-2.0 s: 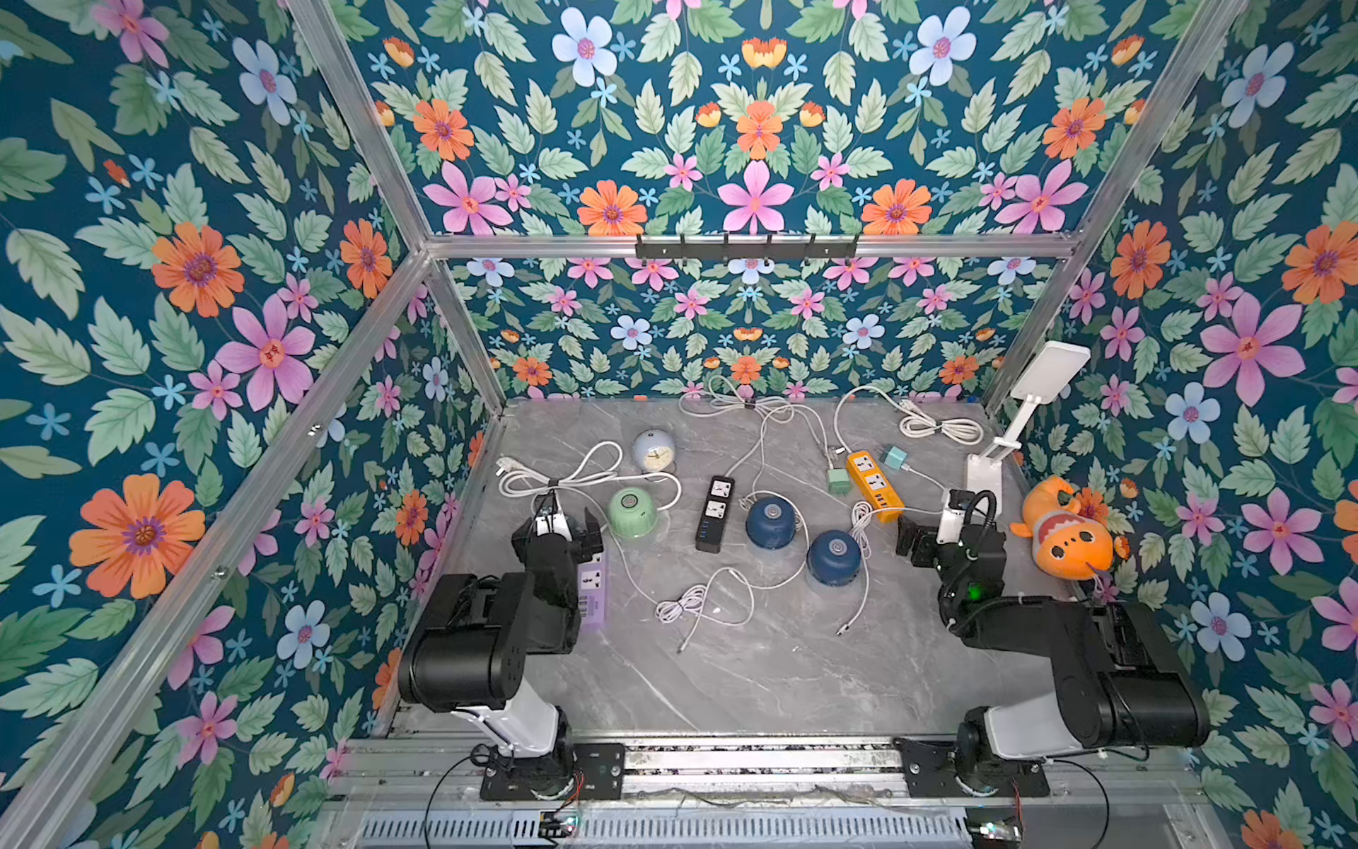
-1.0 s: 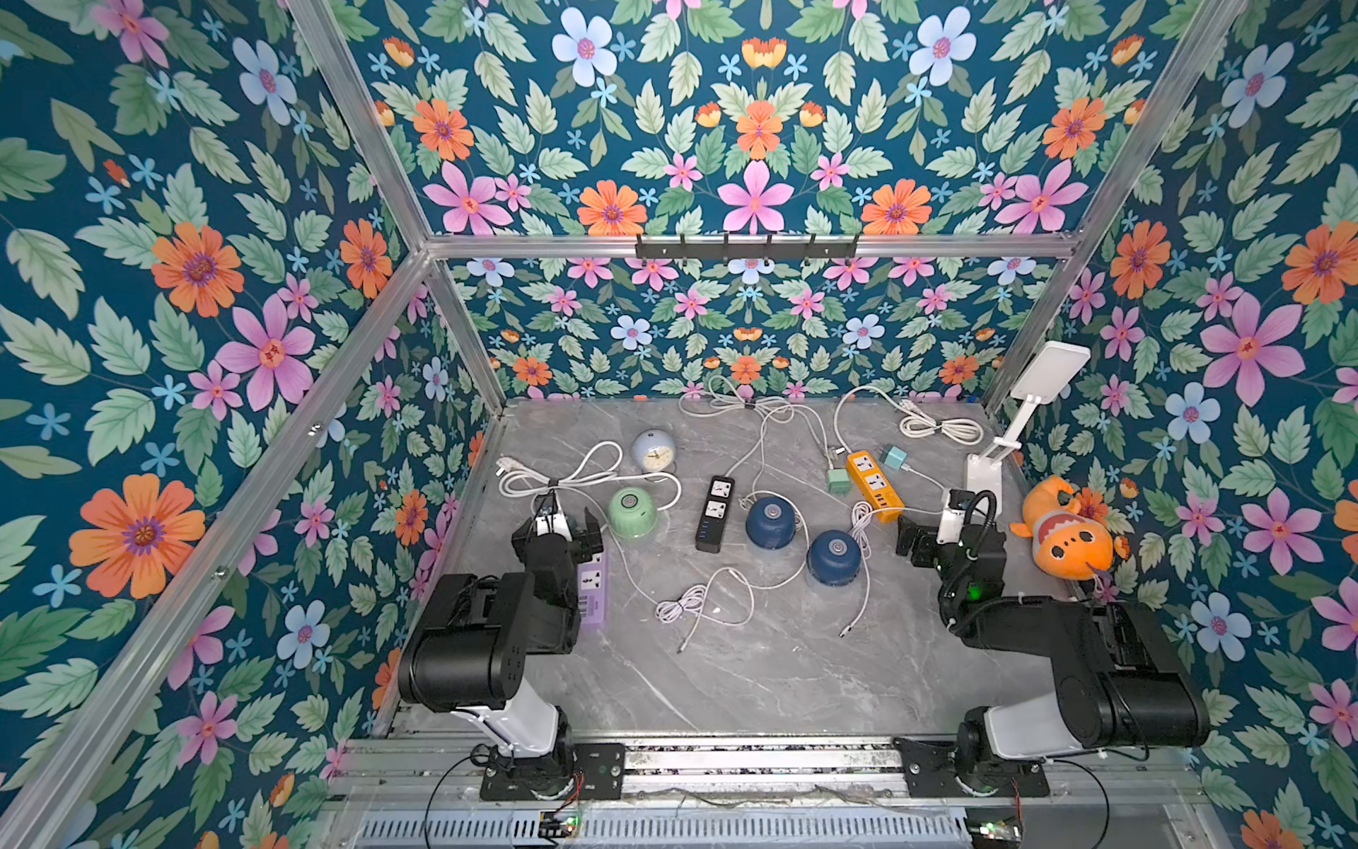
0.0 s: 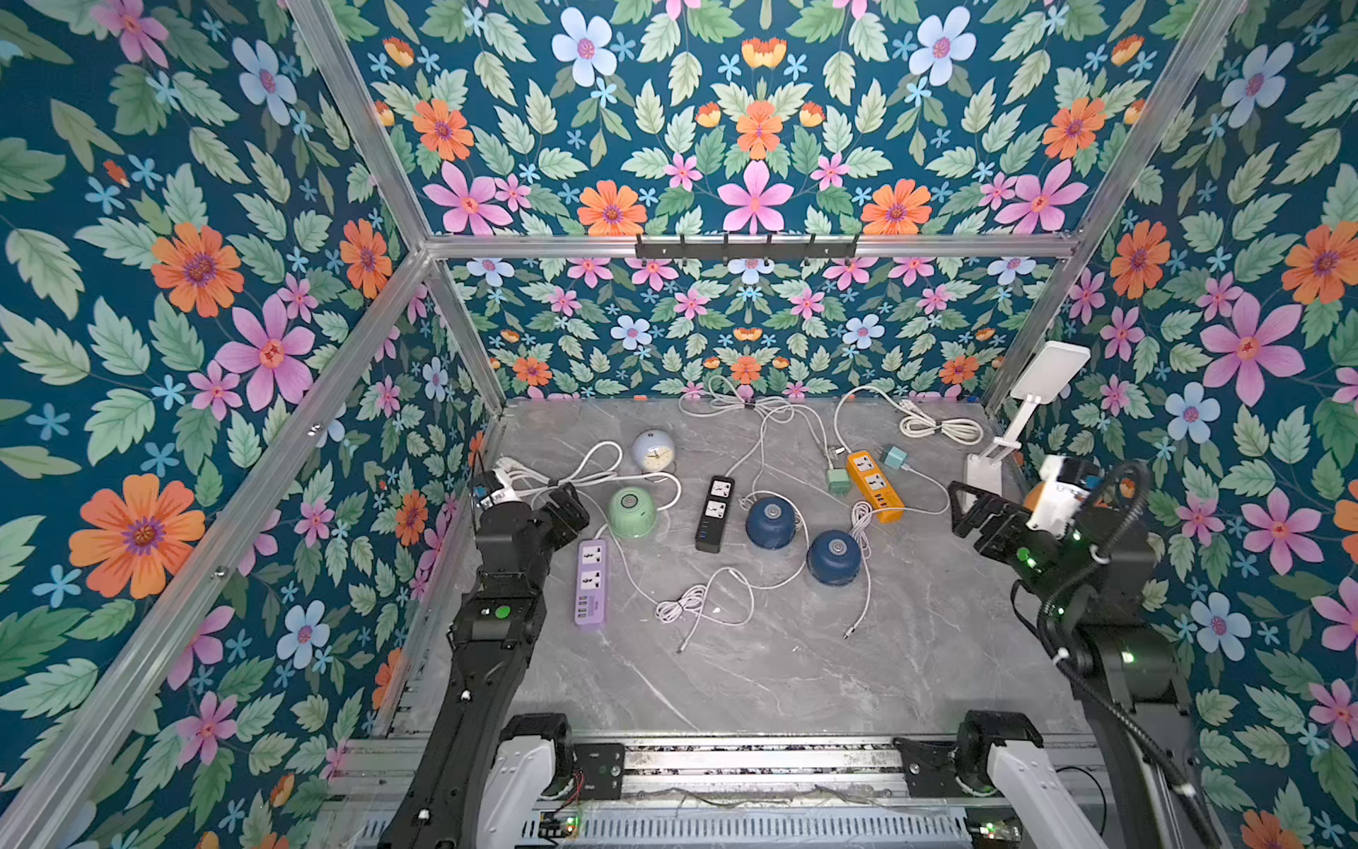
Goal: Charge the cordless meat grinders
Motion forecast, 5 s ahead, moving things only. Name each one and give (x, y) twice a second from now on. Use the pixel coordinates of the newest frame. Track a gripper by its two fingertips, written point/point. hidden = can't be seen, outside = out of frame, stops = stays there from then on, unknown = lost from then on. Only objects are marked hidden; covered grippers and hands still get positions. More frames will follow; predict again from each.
dark blue meat grinder: (834, 558) (834, 558) (834, 558) (834, 558) (834, 558) (833, 566) (832, 575) (811, 585) (758, 599) (726, 607) (726, 607)
white charging cable: (700, 605) (700, 605) (700, 605) (700, 605) (700, 605) (700, 605) (700, 605) (691, 606) (668, 608) (654, 609) (654, 609)
robot's left gripper: (530, 513)/(572, 486) (648, 573)/(675, 562) (715, 572)/(743, 567) (709, 561)/(740, 554) (700, 564)/(732, 557) (700, 564)/(733, 557) (697, 565)/(730, 558) (666, 544)/(702, 533) (641, 552)/(676, 539) (629, 559)/(664, 544) (638, 548)/(672, 536)
robot's right gripper: (951, 485)/(1000, 506) (880, 585)/(895, 595) (860, 589)/(884, 606) (821, 582)/(871, 592) (808, 558)/(860, 562) (806, 558)/(856, 558) (813, 556)/(853, 554) (797, 628)/(837, 605) (735, 626)/(768, 595) (708, 626)/(742, 586) (717, 601)/(755, 566)

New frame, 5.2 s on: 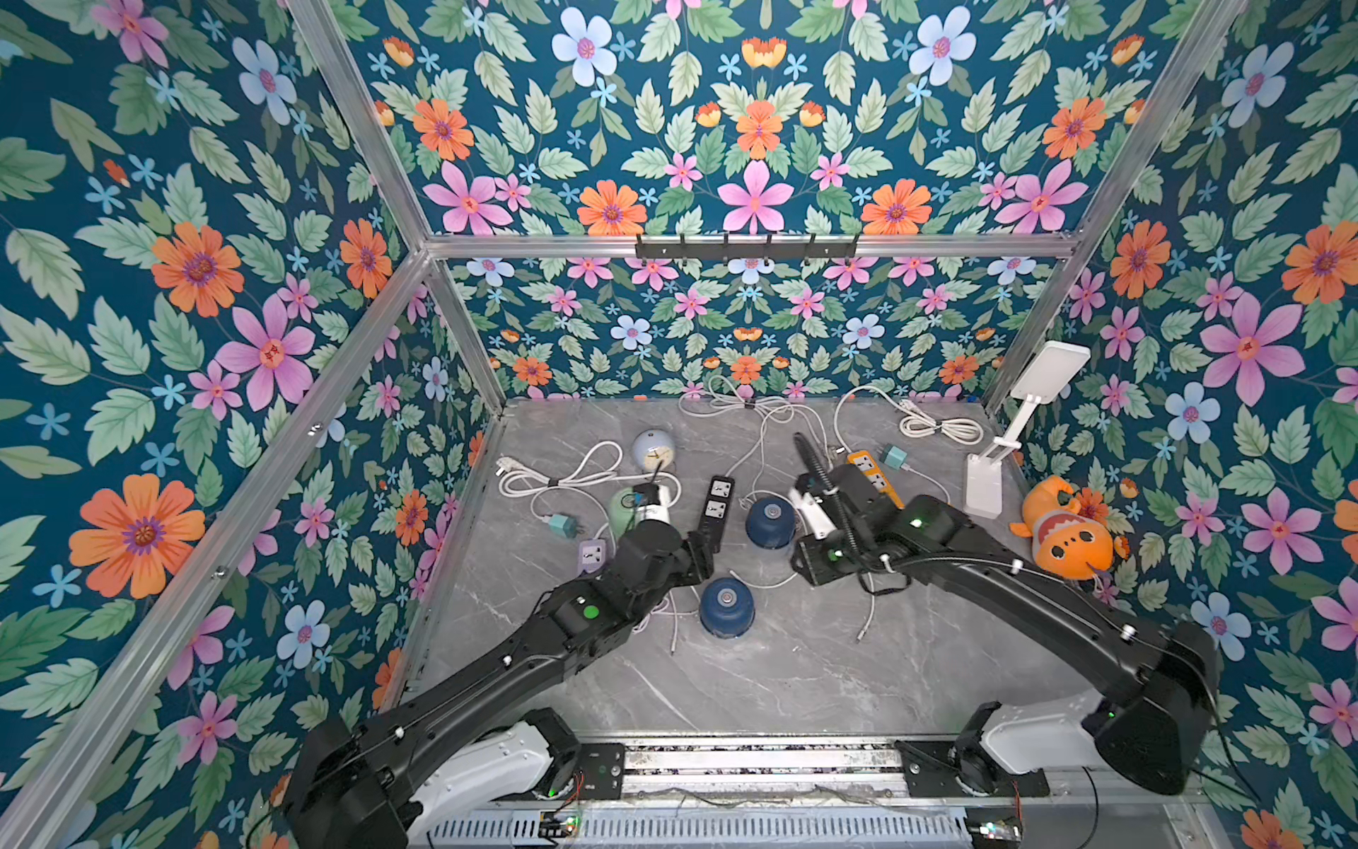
white charging cable: (868, 539) (868, 539) (868, 539) (868, 539) (867, 539) (866, 535) (845, 519) (836, 519) (831, 523) (830, 527) (827, 534)
robot's left gripper: (677, 541)/(713, 536) (762, 542)/(797, 549) (754, 551)/(789, 557) (746, 545)/(784, 552) (746, 538)/(788, 547) (753, 528)/(787, 542) (786, 522)/(816, 549) (807, 537)/(828, 566) (809, 541)/(820, 556) stops
robot's right gripper: (792, 567)/(811, 560) (858, 603)/(878, 610) (851, 600)/(873, 609) (864, 601)/(884, 609) (861, 602)/(875, 608) (864, 574)/(867, 576) (850, 520)/(852, 521) (840, 513)/(841, 515) (835, 514)/(837, 516) stops

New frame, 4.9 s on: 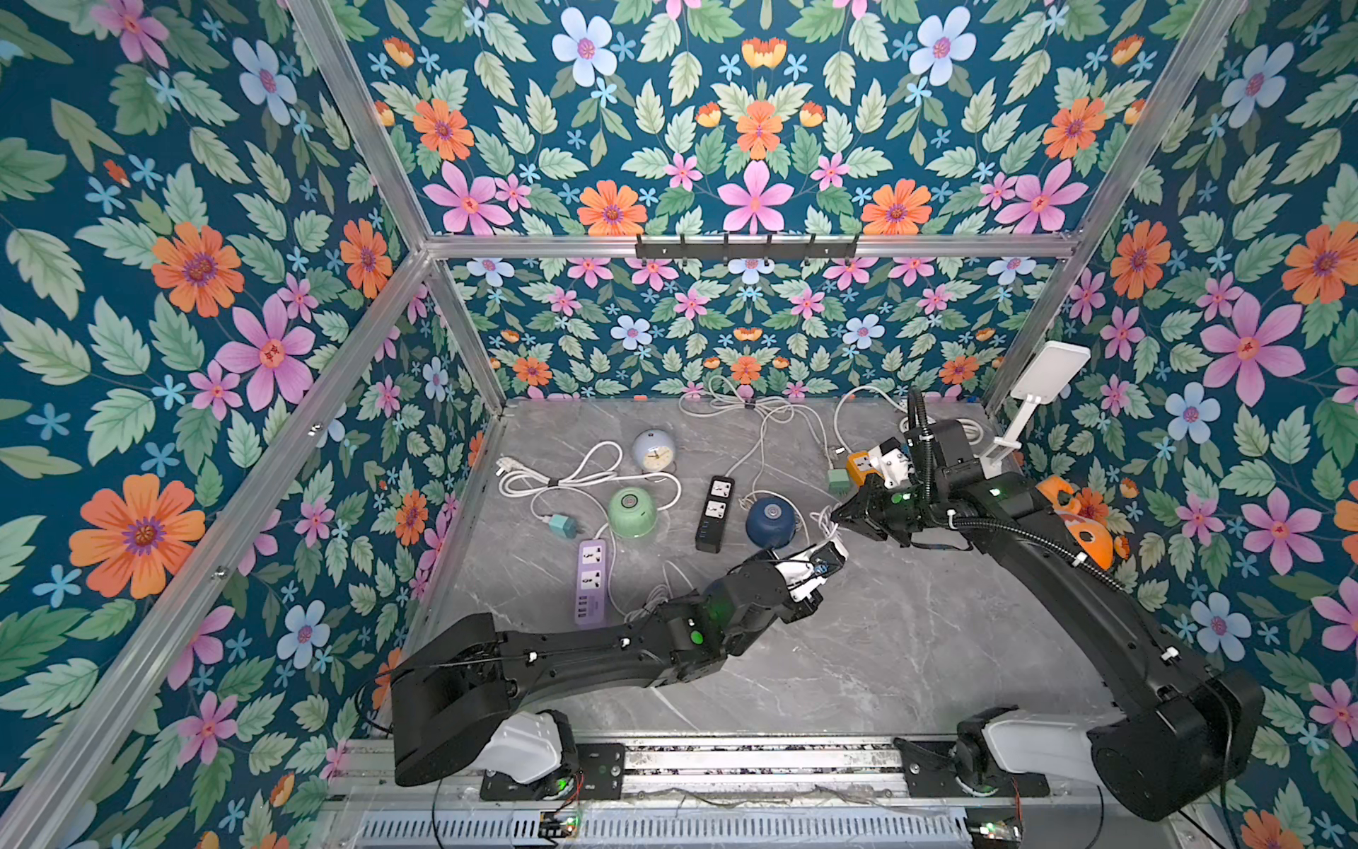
white charging cable: (830, 529) (819, 557) (810, 588) (804, 601) stops
robot's left gripper: (816, 549)/(816, 550) (804, 544)/(805, 546) (777, 560)/(778, 562) (774, 580)/(775, 581) (774, 585)/(775, 586) (775, 588)/(776, 589) (735, 567)/(748, 577) (752, 525)/(767, 529) (777, 538)/(787, 540) (787, 539)/(789, 540) (792, 542)/(794, 542)
robot's right gripper: (832, 517)/(834, 518) (857, 505)/(900, 523) (800, 584)/(825, 563) (796, 599)/(812, 570) (781, 591)/(790, 568) (780, 588)/(785, 573) (796, 588)/(797, 585) (792, 573)/(793, 571) stops

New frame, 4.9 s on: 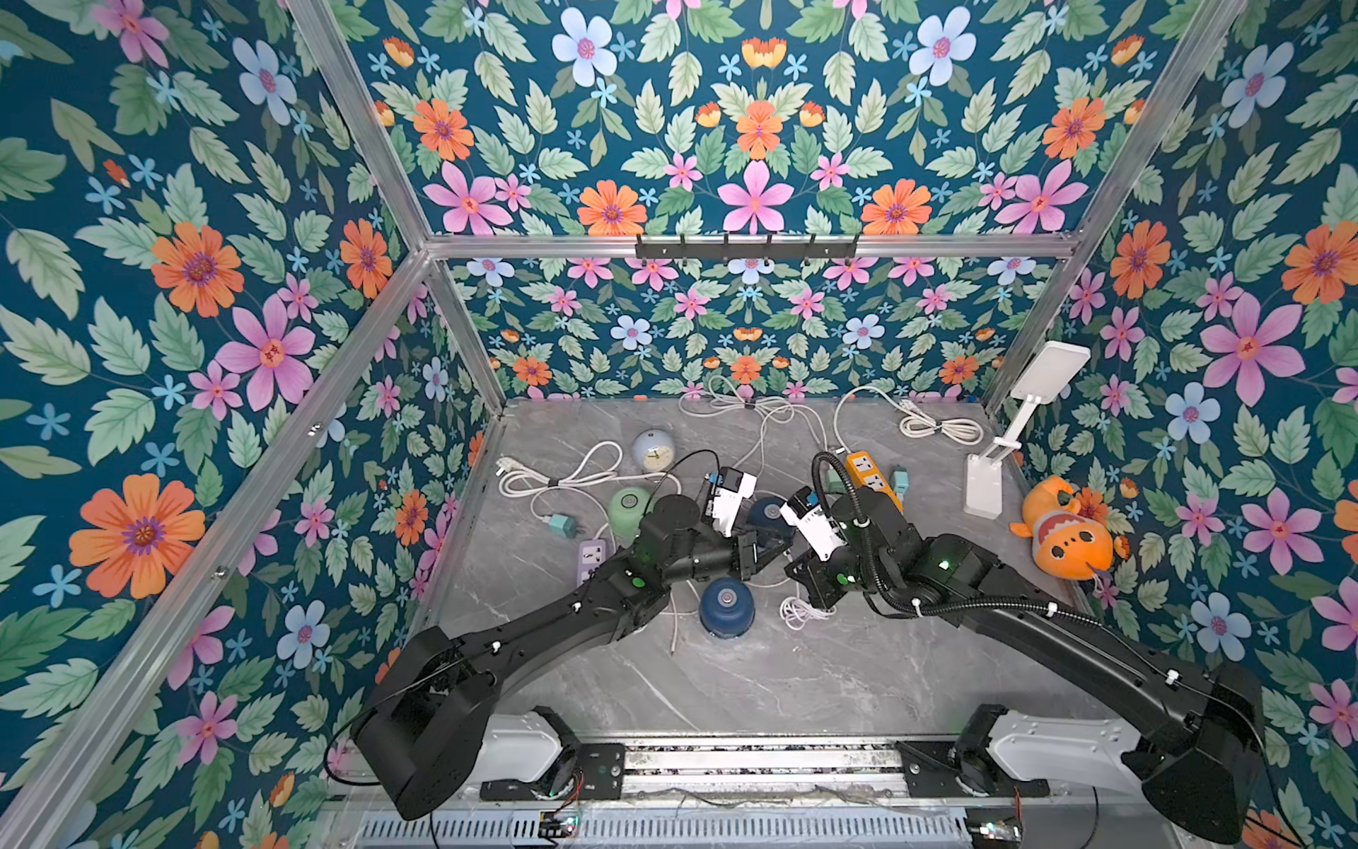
white charging cable: (798, 607) (800, 590) (798, 589) (798, 588) (798, 588) (798, 588) (801, 583) (809, 572) (817, 561) (823, 558) (813, 586)
robot's left gripper: (791, 541)/(793, 541) (790, 529)/(791, 530) (785, 525)/(786, 526) (783, 525)/(785, 525) (783, 524)/(785, 524) (782, 524)/(783, 524) (781, 525)/(785, 524) (704, 508)/(748, 506) (667, 542)/(714, 552) (686, 602)/(728, 627) (679, 614)/(723, 640)
robot's right gripper: (786, 572)/(788, 570) (791, 574)/(835, 545) (797, 560)/(826, 544) (779, 554)/(799, 542) (779, 547)/(789, 540) (780, 543)/(787, 538) (782, 543)/(784, 541) (812, 527)/(815, 525) (858, 467)/(860, 466) (817, 543)/(820, 542) (781, 567)/(783, 565)

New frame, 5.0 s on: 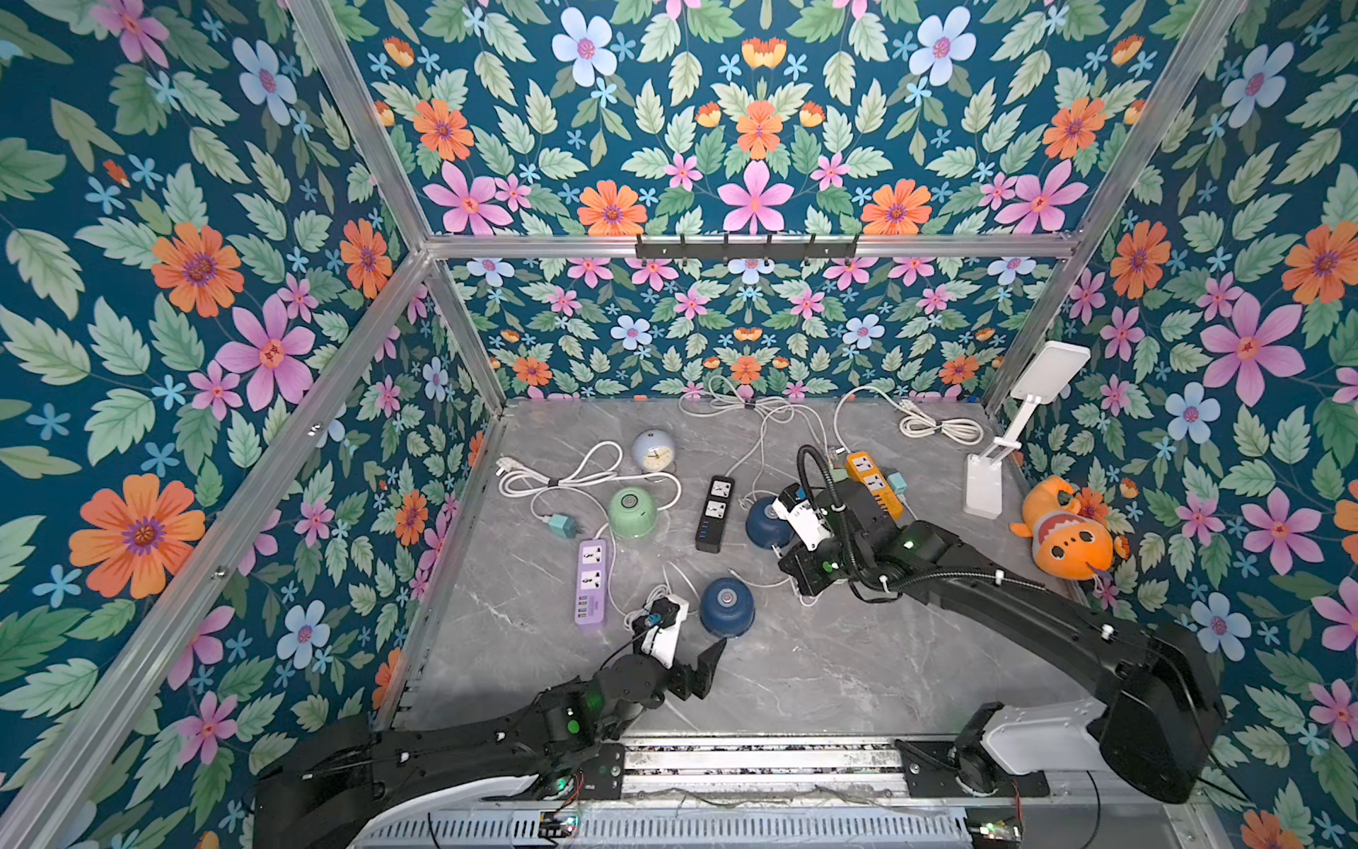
dark blue meat grinder: (726, 607) (726, 607) (726, 609) (722, 613) (717, 613) (715, 611) (726, 603) (752, 553) (756, 517) stops
robot's left gripper: (679, 614)/(723, 640) (689, 619)/(733, 649) (699, 611)/(746, 641) (697, 608)/(744, 632) (693, 604)/(741, 626) (695, 604)/(737, 623) (709, 592)/(751, 616) (732, 539)/(771, 573) (733, 496)/(768, 536) stops
robot's right gripper: (781, 567)/(783, 565) (753, 572)/(755, 570) (741, 586)/(743, 585) (740, 597)/(742, 596) (738, 607)/(739, 606) (742, 610)/(744, 609) (770, 584)/(772, 582) (813, 557)/(815, 555) (807, 556)/(809, 554) stops

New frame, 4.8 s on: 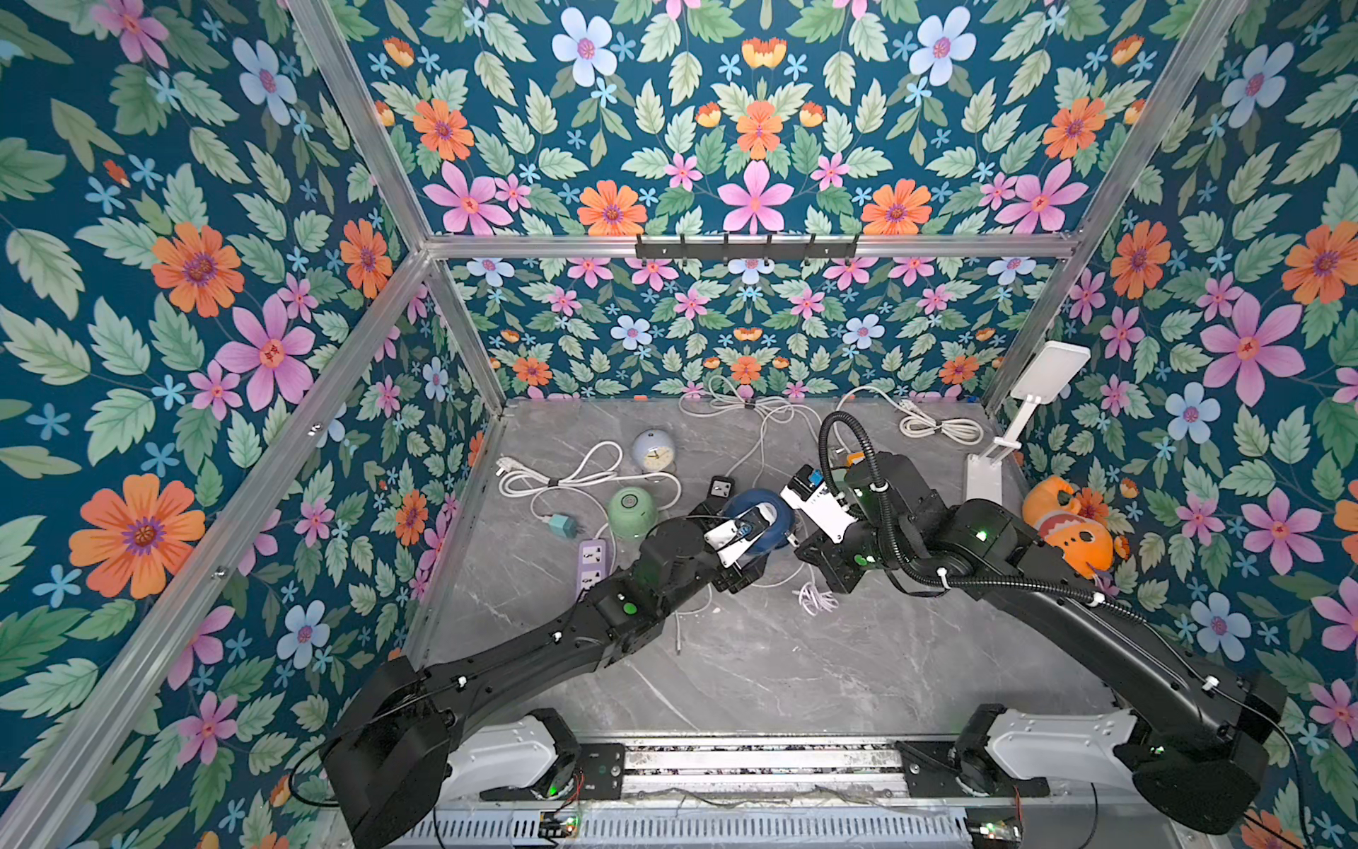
dark blue meat grinder: (755, 522) (753, 522) (753, 524) (753, 528) (755, 535) (751, 554) (763, 579) (807, 592) (859, 601) (893, 604) (876, 594)
white charging cable: (815, 594) (811, 594) (808, 594) (812, 600) (816, 605) (814, 615) (816, 619) (844, 625) (884, 632) (920, 635) (917, 633)
robot's left gripper: (737, 502)/(769, 544) (737, 503)/(769, 545) (736, 507)/(767, 549) (738, 511)/(768, 555) (740, 523)/(770, 567) (734, 532)/(766, 574) (739, 560)/(772, 598) (777, 589)/(810, 626) (857, 588)/(889, 625) (879, 578)/(913, 616) (862, 567)/(896, 600)
robot's right gripper: (797, 554)/(799, 552) (795, 554)/(797, 552) (790, 557)/(792, 555) (791, 559)/(793, 557) (794, 566)/(795, 564) (788, 572)/(794, 565) (827, 573)/(860, 546) (846, 551)/(885, 531) (861, 550)/(902, 530) (867, 555)/(910, 536) (868, 554)/(912, 537)

